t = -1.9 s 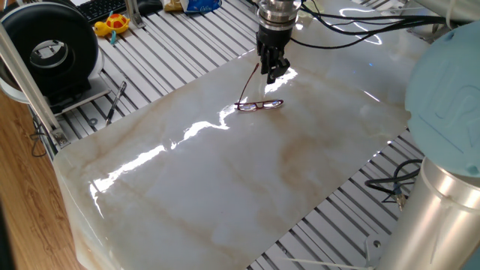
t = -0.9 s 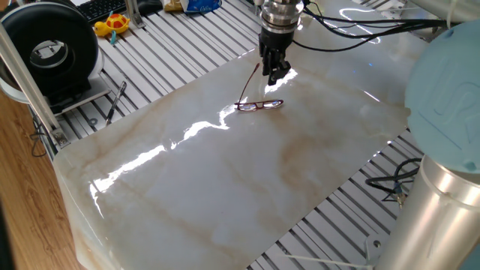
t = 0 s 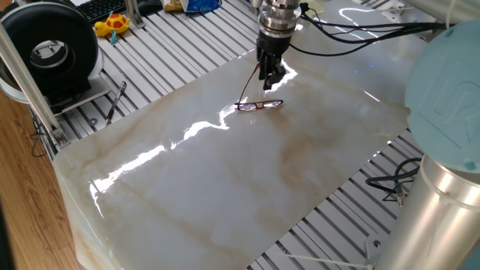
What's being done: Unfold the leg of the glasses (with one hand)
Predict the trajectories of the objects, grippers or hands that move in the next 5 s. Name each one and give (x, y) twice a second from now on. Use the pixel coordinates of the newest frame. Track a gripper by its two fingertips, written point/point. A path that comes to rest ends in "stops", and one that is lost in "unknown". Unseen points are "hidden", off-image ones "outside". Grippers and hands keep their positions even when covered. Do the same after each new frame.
gripper: (266, 89)/(262, 79) (264, 91)/(260, 81) (258, 91)/(254, 81) (250, 90)/(247, 79) (249, 90)/(245, 79) (253, 89)/(249, 79) (256, 89)/(252, 78) (260, 88)/(255, 77) (262, 90)/(254, 77) (265, 93)/(257, 81) (265, 95)/(257, 83)

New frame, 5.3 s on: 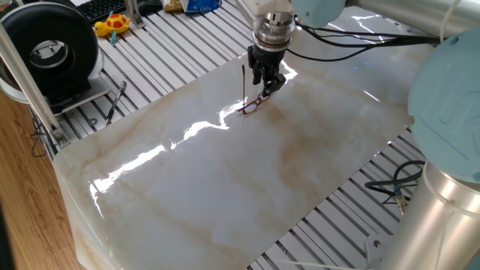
gripper: (265, 96)/(256, 84) (265, 96)/(256, 84) (264, 96)/(255, 84) (261, 98)/(253, 86) (262, 98)/(253, 86) (260, 99)/(252, 87) (259, 101)/(251, 89) (258, 102)/(250, 91) (260, 103)/(251, 92) stops

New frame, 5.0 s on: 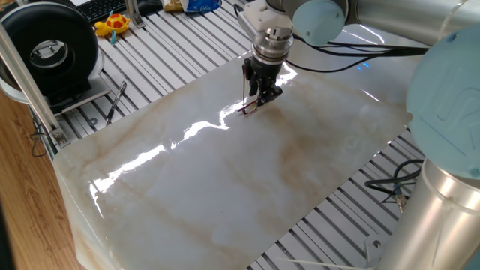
red-framed glasses: (253, 97) (253, 97) (254, 97) (255, 96) (255, 94) (256, 93) (257, 93) (259, 92) (262, 89) stops
gripper: (260, 105)/(252, 95) (260, 105)/(253, 96) (257, 101)/(257, 100) (258, 99)/(258, 98) (259, 93)/(259, 93) (259, 86)/(259, 86) (259, 85)/(259, 84) (262, 83)/(262, 83) (264, 79)/(263, 79) (264, 77)/(264, 76) (263, 75)/(262, 75)

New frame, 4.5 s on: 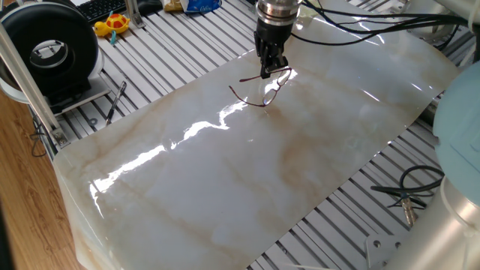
red-framed glasses: (265, 87) (263, 86) (259, 87) (255, 89) (251, 90) (245, 92) (241, 93) (238, 94) (235, 95) stops
gripper: (264, 77)/(264, 77) (263, 75)/(263, 75) (258, 75)/(258, 75) (255, 76)/(255, 75) (251, 77)/(250, 76) (244, 79)/(244, 79) (239, 82)/(238, 81) (235, 83)/(234, 83) (234, 83)/(234, 83) (232, 85)/(232, 84) (235, 91)/(228, 78)

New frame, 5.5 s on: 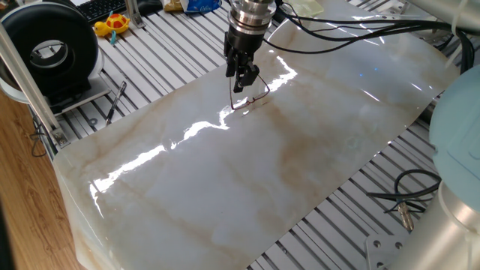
gripper: (236, 91)/(229, 77) (238, 90)/(231, 76) (240, 88)/(233, 76) (241, 82)/(241, 80) (252, 79)/(252, 79) (254, 78)/(254, 78) (252, 76)/(252, 75) (256, 73)/(256, 72) (245, 73)/(245, 73) (241, 74)/(241, 73) (235, 77)/(235, 76)

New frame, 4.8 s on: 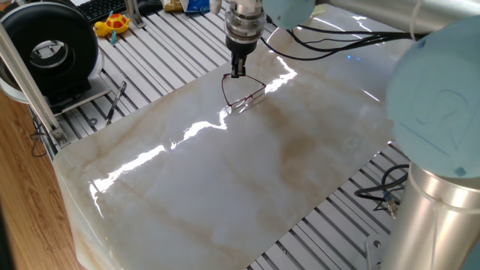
gripper: (235, 76)/(235, 76) (235, 77)/(235, 76) (233, 79)/(233, 78) (233, 81)/(233, 80) (228, 85)/(228, 84) (225, 88)/(225, 88) (224, 88)/(224, 87) (227, 86)/(227, 85) (229, 87)/(229, 87) (222, 89)/(222, 89) (219, 90)/(219, 90)

